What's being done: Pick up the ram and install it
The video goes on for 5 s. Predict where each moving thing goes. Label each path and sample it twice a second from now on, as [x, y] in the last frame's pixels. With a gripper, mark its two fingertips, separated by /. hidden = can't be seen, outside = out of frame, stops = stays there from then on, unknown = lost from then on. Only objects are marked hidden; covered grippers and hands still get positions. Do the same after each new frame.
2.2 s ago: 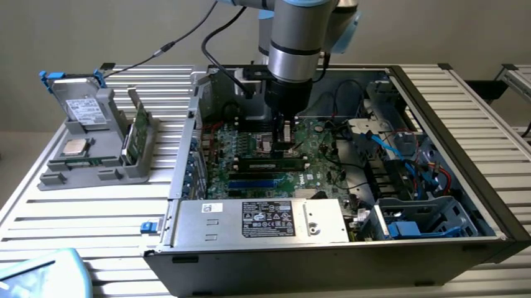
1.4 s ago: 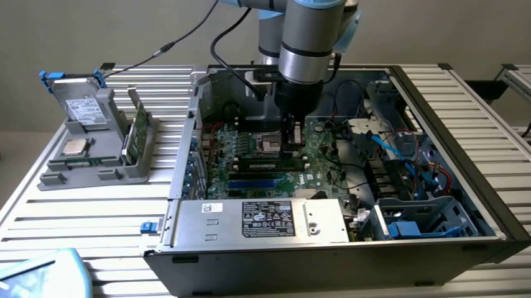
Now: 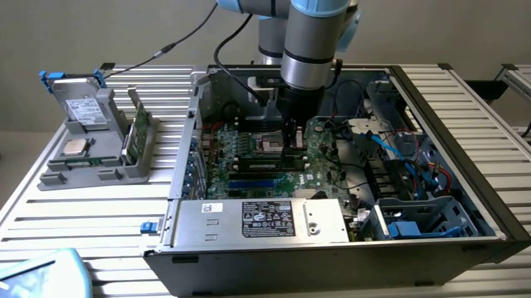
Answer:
gripper: [286, 160]/[287, 160] [286, 160]/[286, 161] [286, 161]/[286, 161] [286, 161]/[286, 161] [286, 160]/[286, 161] [284, 160]/[284, 160] [281, 159]/[281, 159] [276, 159]/[276, 159] [272, 159]/[272, 159] stops

